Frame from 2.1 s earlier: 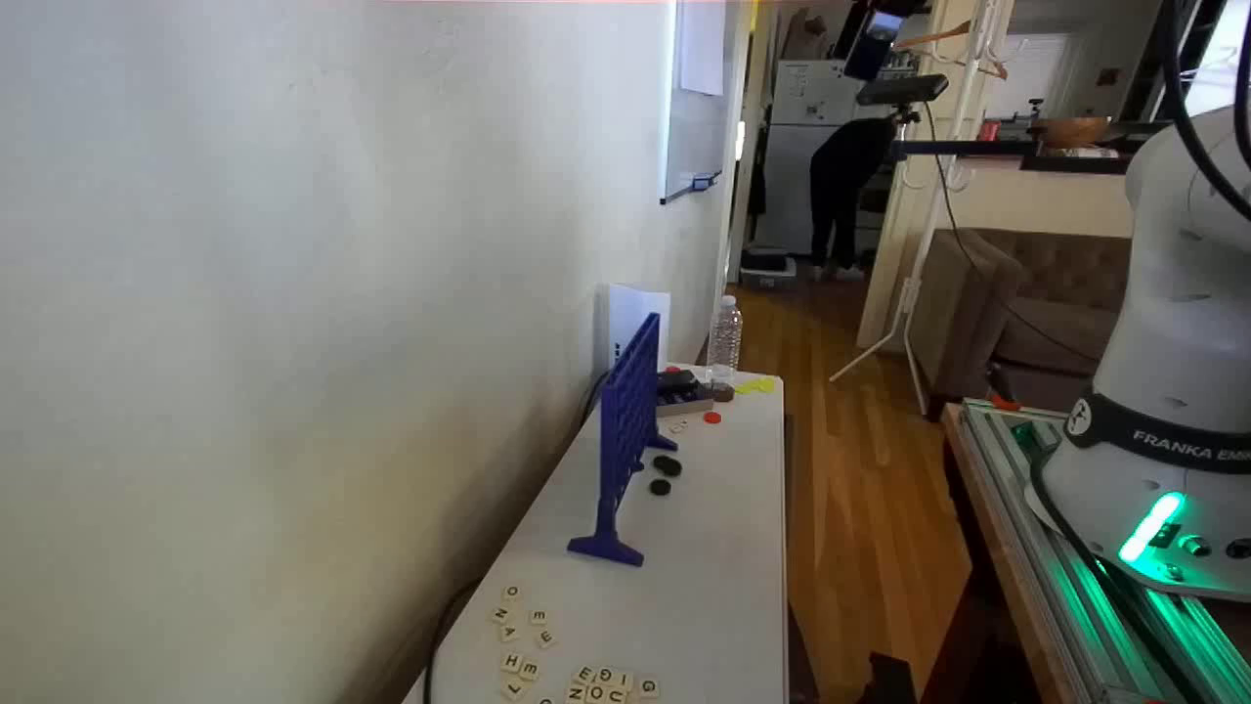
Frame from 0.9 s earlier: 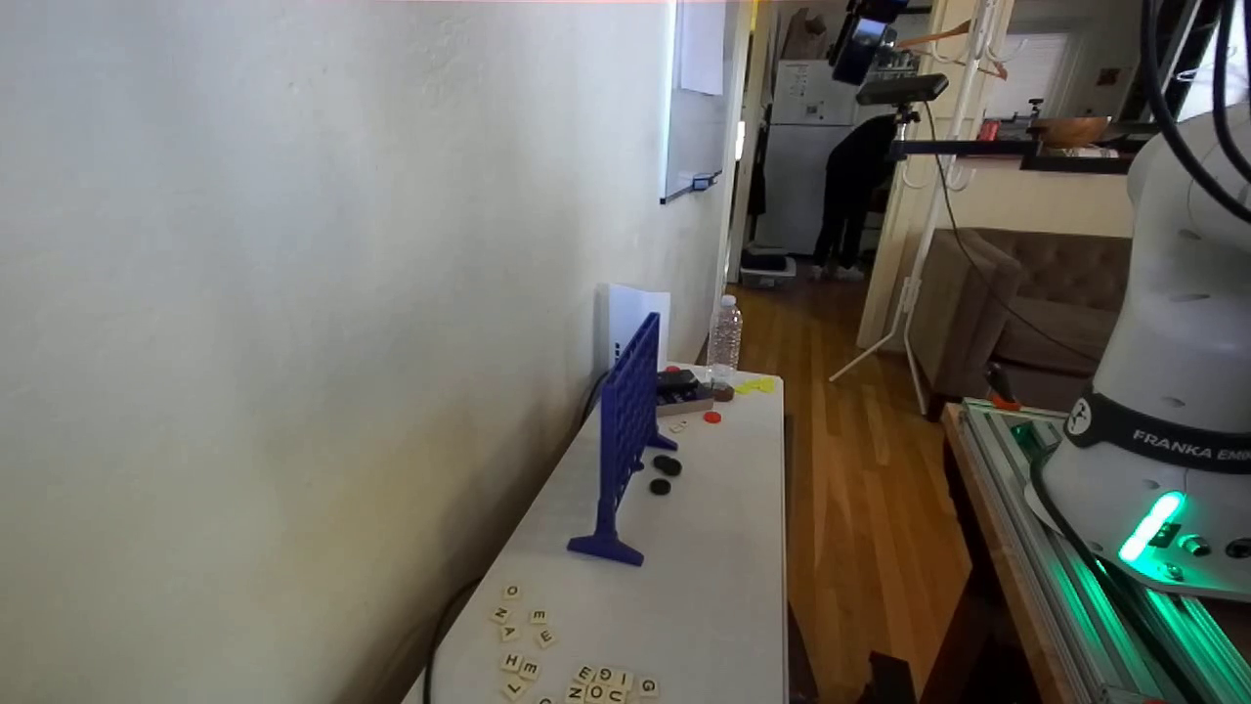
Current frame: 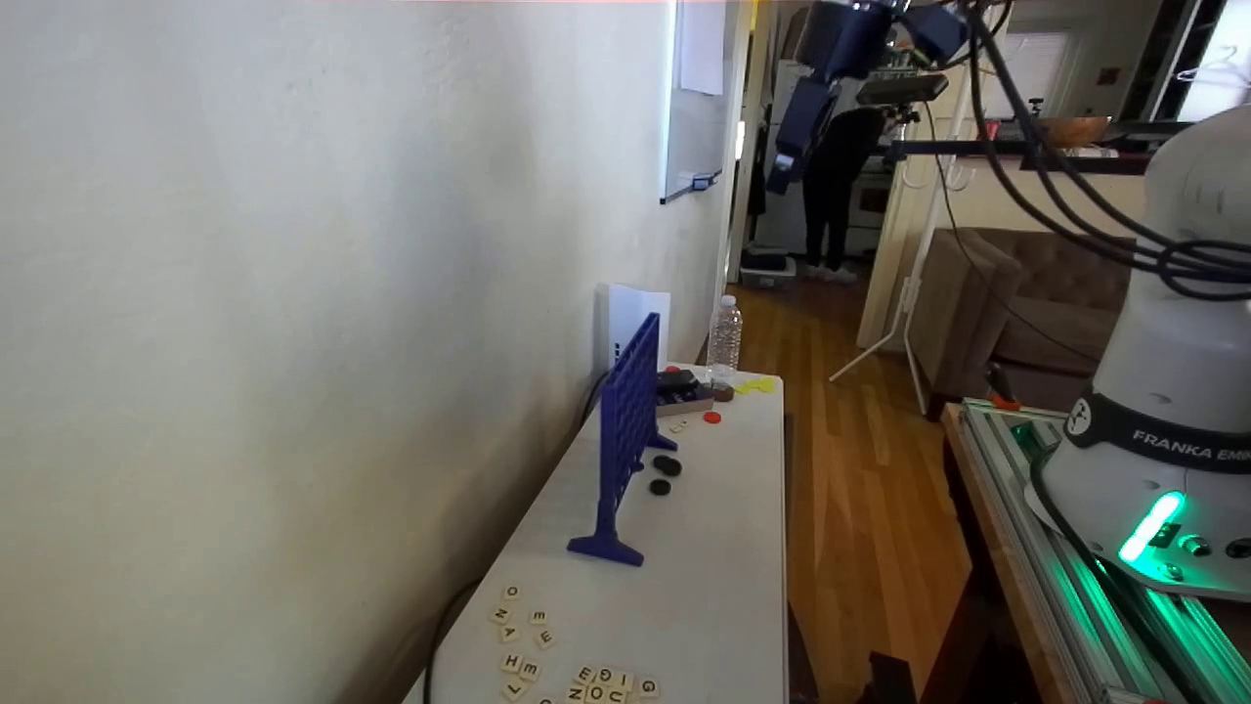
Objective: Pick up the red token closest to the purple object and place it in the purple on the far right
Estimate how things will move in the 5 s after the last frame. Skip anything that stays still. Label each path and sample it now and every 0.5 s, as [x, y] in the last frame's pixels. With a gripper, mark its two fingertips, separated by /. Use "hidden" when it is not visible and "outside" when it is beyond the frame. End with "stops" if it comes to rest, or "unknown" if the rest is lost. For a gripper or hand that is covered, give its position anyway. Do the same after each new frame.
gripper: [788, 181]/[772, 192] [782, 244]/[757, 260] [802, 316]/[771, 334] [821, 347]/[789, 367] [815, 364]/[783, 384] [772, 389]/[734, 403] [756, 392]/[720, 403] [752, 395]/[716, 405] [743, 393]/[706, 401] [739, 397]/[703, 404] [734, 405]/[700, 412]

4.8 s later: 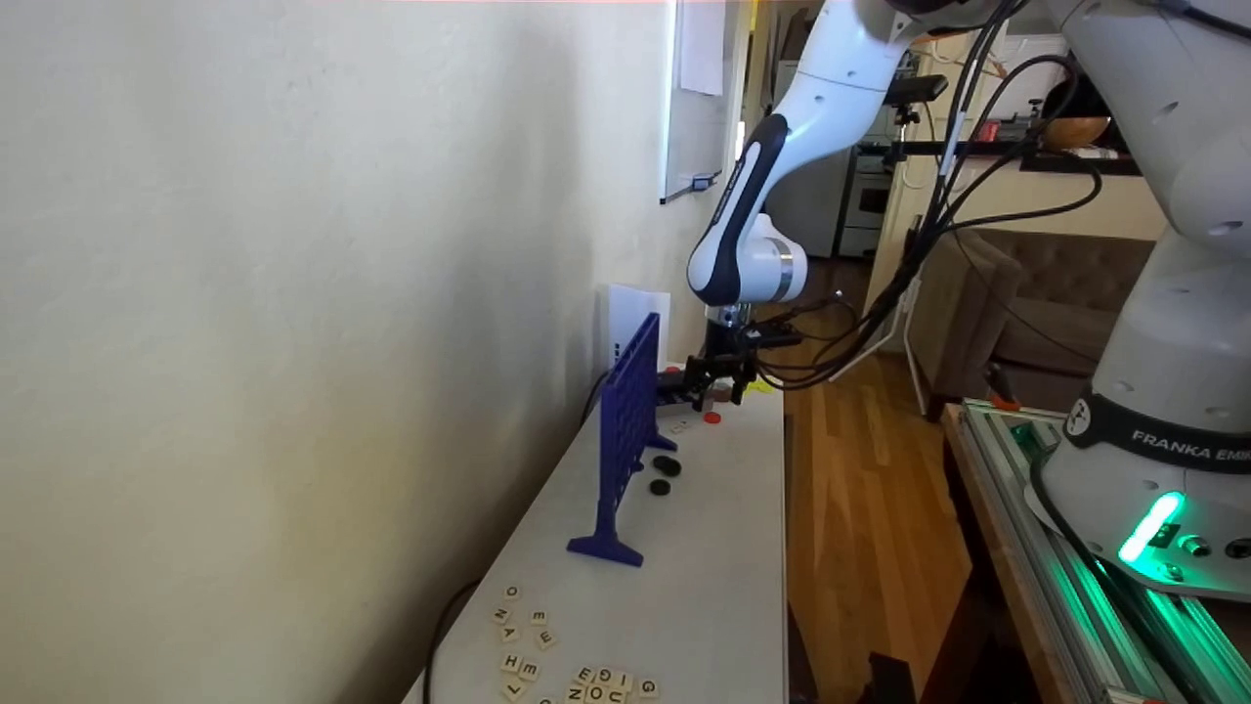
red token: [711, 418] [711, 418] [711, 418] [711, 418] [711, 418] [717, 416] [747, 410] [762, 378] [747, 326] [724, 270] [692, 221]
gripper: [736, 402]/[700, 409] [730, 411]/[702, 417] [729, 411]/[698, 416] [728, 409]/[697, 414] [729, 411]/[701, 416] [722, 411]/[708, 414] [752, 408]/[739, 411] [763, 378]/[752, 379] [749, 330]/[742, 327] [722, 268]/[719, 259] [686, 213]/[684, 199]

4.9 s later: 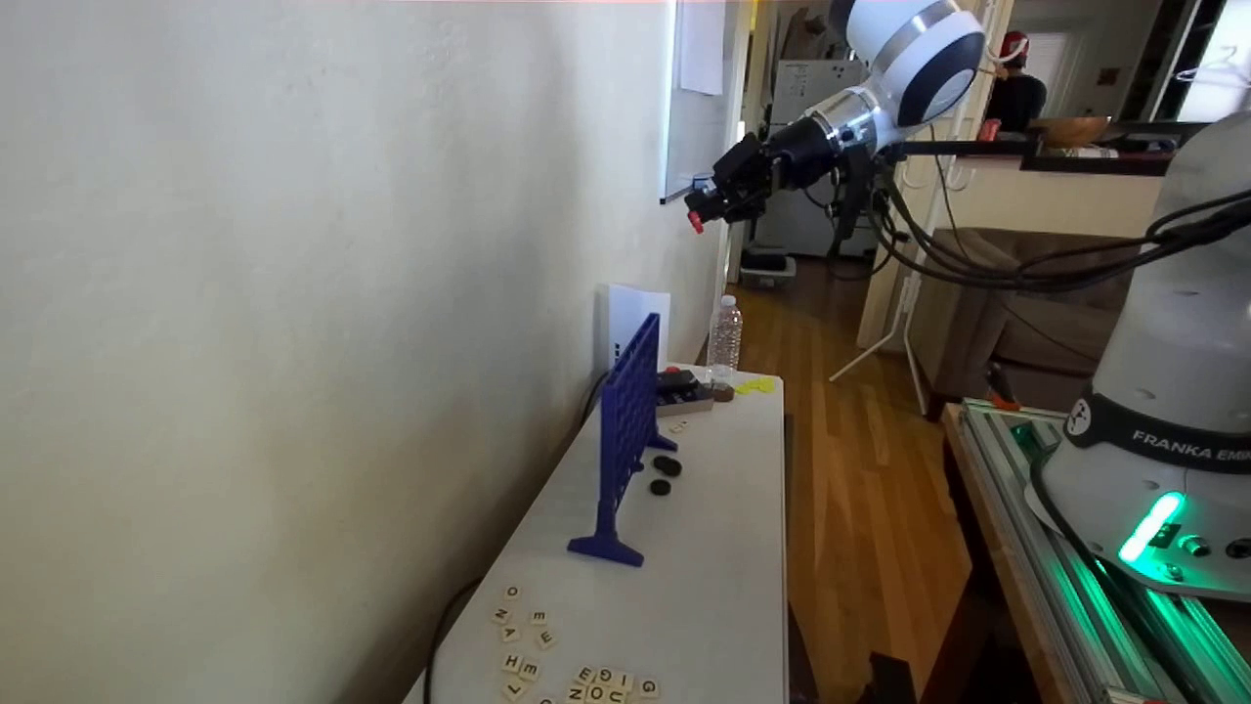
red token: [696, 221] [679, 221] [674, 251] [670, 253] [667, 259] [665, 273] [660, 279] [659, 291] stops
gripper: [693, 223]/[690, 209] [680, 215]/[676, 203] [675, 249]/[671, 238] [667, 241]/[664, 231] [669, 255]/[664, 248] [667, 272]/[663, 266] [660, 269]/[656, 264] [661, 284]/[656, 281] stops

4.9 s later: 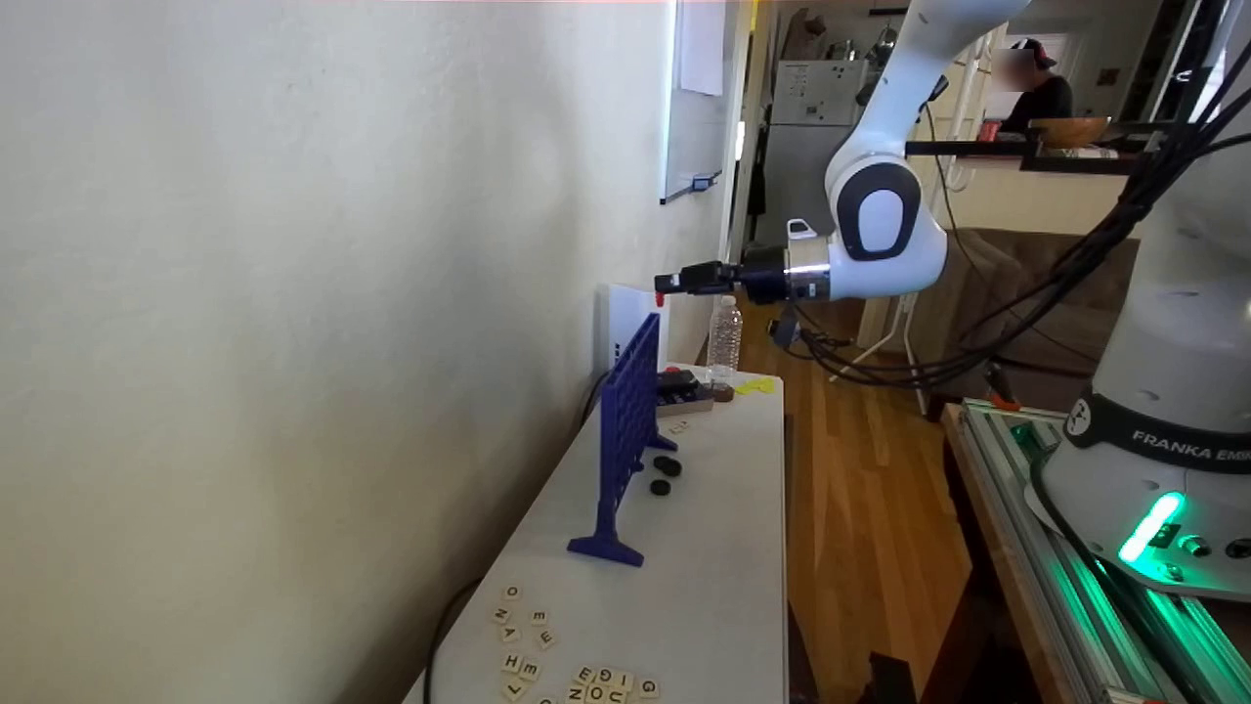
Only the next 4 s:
gripper: [661, 289]/[657, 286] [661, 290]/[656, 287] [657, 294]/[652, 292] [654, 295]/[649, 293] stops

